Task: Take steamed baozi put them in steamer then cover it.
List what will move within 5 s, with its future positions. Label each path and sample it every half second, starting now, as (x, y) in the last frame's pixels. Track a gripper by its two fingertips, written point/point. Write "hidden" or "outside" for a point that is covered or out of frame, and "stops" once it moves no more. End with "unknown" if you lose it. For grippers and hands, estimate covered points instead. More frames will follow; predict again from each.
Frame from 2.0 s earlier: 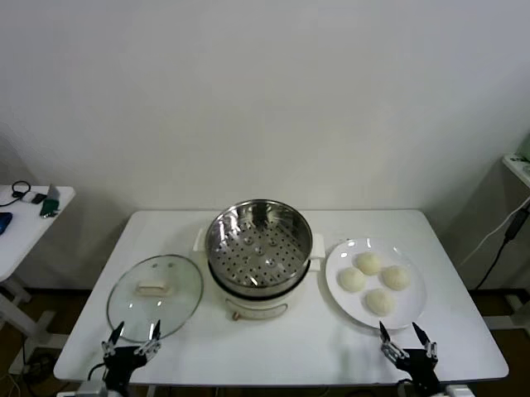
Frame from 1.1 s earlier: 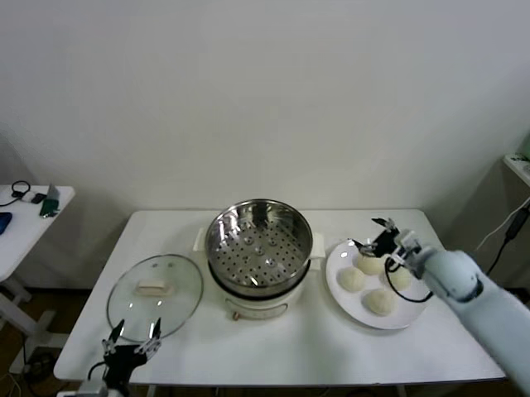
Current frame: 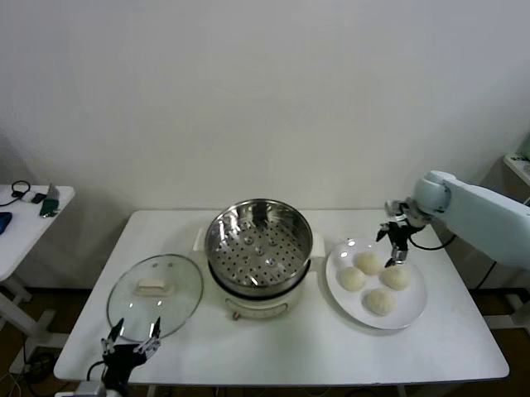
white baozi: (369, 263) (369, 263) (369, 263) (361, 249) (330, 208) (280, 205) (269, 222) (264, 229) stops
robot's right gripper: (374, 243)/(381, 269) (366, 248)/(374, 273) (364, 252)/(370, 274) (358, 236)/(365, 255) (305, 187)/(321, 206) (260, 206)/(284, 217) (256, 223)/(279, 229) (250, 226)/(273, 233) (246, 214)/(274, 226) (310, 186)/(331, 212) (362, 234)/(373, 263)

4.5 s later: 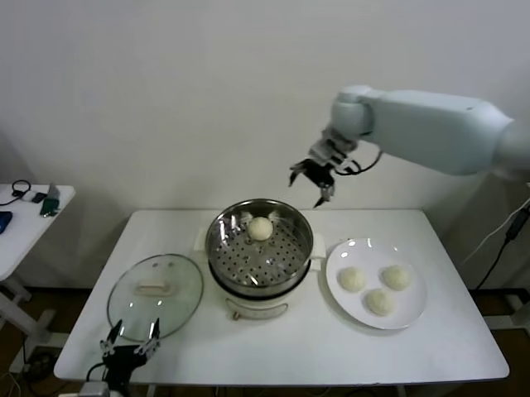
white baozi: (351, 279) (351, 279) (351, 279) (351, 279) (351, 266) (352, 233) (312, 201) (256, 214) (238, 238) (235, 242) (233, 246)
robot's left gripper: (120, 321)/(156, 319) (119, 318)/(155, 315) (117, 322)/(153, 319) (117, 325)/(153, 322) (116, 323)/(153, 320) (117, 319)/(154, 316) (119, 312)/(155, 309) (112, 311)/(149, 308) (112, 311)/(149, 308) (115, 309)/(152, 306) (117, 308)/(154, 306)
robot's right gripper: (310, 186)/(331, 212) (362, 234)/(373, 263) (360, 258)/(366, 287) (349, 264)/(355, 290) (348, 268)/(352, 285) (351, 229)/(355, 243) (298, 181)/(302, 197) (241, 215)/(247, 231) (233, 237)/(239, 252) (227, 232)/(236, 256) (263, 203)/(274, 232)

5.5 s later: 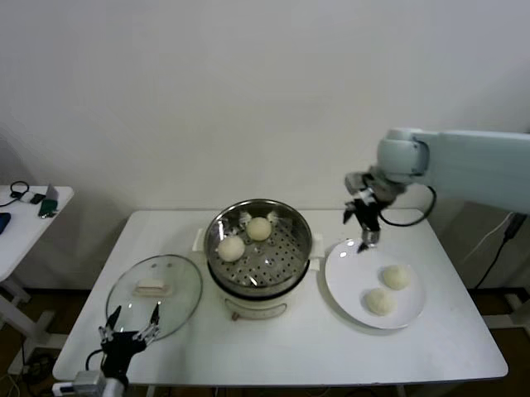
white baozi: (380, 301) (380, 301) (380, 301) (375, 281) (369, 262) (322, 233) (277, 237) (264, 262) (258, 271) stops
robot's left gripper: (119, 307)/(155, 304) (114, 312)/(151, 309) (115, 314)/(152, 311) (114, 313)/(151, 309) (114, 312)/(151, 308) (115, 310)/(152, 307) (111, 311)/(149, 308) (109, 313)/(147, 310) (113, 311)/(150, 308) (117, 309)/(154, 306) (118, 315)/(155, 312)
robot's right gripper: (352, 232)/(364, 262) (376, 272)/(388, 303) (379, 282)/(390, 312) (376, 288)/(383, 311) (370, 269)/(378, 289) (313, 202)/(330, 223) (257, 244)/(282, 254) (247, 266)/(270, 272) (246, 254)/(278, 265) (345, 205)/(370, 230) (400, 242)/(415, 271)

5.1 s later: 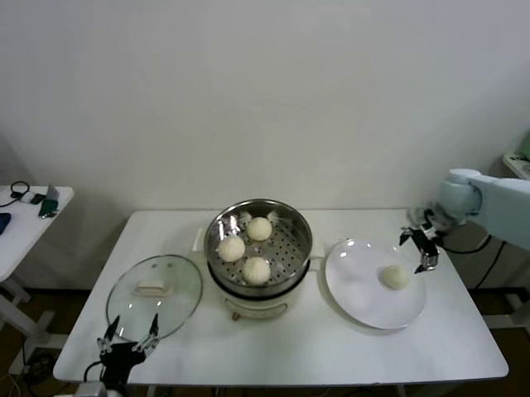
white baozi: (396, 277) (396, 277) (394, 275) (369, 208) (294, 199) (283, 235) (283, 240) (283, 245) (282, 250) stops
robot's left gripper: (117, 317)/(155, 314) (116, 320)/(153, 316) (116, 318)/(153, 315) (117, 313)/(154, 311) (113, 312)/(150, 309) (110, 311)/(148, 308) (110, 312)/(148, 308) (113, 307)/(151, 303) (111, 304)/(149, 300) (105, 292)/(144, 293) (97, 282)/(136, 290)
robot's right gripper: (401, 246)/(415, 275) (395, 261)/(404, 287) (392, 264)/(397, 282) (364, 199)/(369, 216) (294, 192)/(299, 212) (282, 226)/(288, 245) (283, 241)/(289, 260) (277, 207)/(282, 238) (302, 146)/(284, 170) (370, 158)/(343, 172) (408, 267)/(378, 273)

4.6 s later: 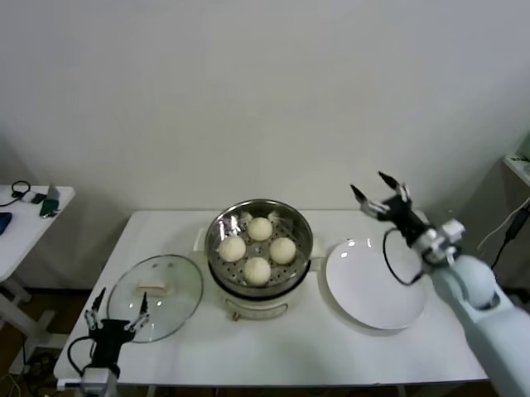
glass lid with white handle: (155, 298) (155, 298) (155, 298) (155, 298) (155, 298) (155, 298) (152, 296) (132, 267) (147, 233) (211, 230) (256, 235)
robot's left gripper: (104, 290)/(144, 293) (94, 281)/(132, 290) (118, 277)/(139, 292) (137, 279)/(148, 295) (137, 271)/(146, 288) (141, 272)/(147, 284) (144, 276)/(145, 279) (124, 255)/(126, 256) (112, 200)/(113, 203) (190, 200)/(191, 202) (249, 205)/(250, 208)
robot's right gripper: (384, 174)/(355, 186) (412, 281)/(381, 285) (412, 321)/(379, 321) (408, 341)/(375, 339) (408, 350)/(374, 347) (405, 353)/(370, 350) (403, 358)/(368, 354) (407, 358)/(372, 354) (409, 354)/(373, 351) (406, 349)/(370, 346) (407, 347)/(371, 345)

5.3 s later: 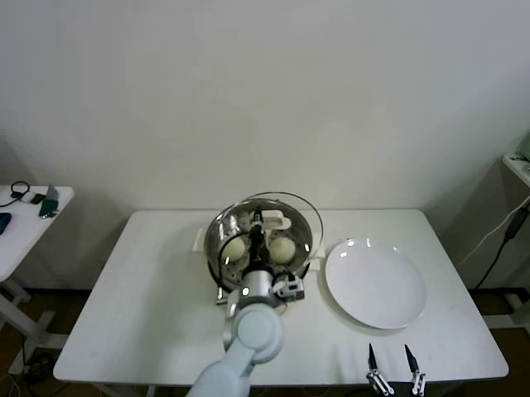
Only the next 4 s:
glass lid with white handle: (270, 237) (263, 242) stops
robot's left gripper: (257, 208)/(258, 210) (255, 215)/(255, 217) (249, 215)/(249, 217) (248, 216)/(249, 220) (247, 206)/(251, 225) (242, 201)/(249, 225) (227, 202)/(237, 227) (175, 212)/(205, 232) (136, 262)/(173, 270)
robot's right gripper: (410, 347)/(374, 345) (410, 346)/(374, 343) (410, 346)/(374, 343) (411, 345)/(375, 342) (409, 346)/(373, 343) (405, 348)/(369, 345) (399, 350)/(363, 348) (404, 338)/(368, 336) (412, 323)/(375, 323)

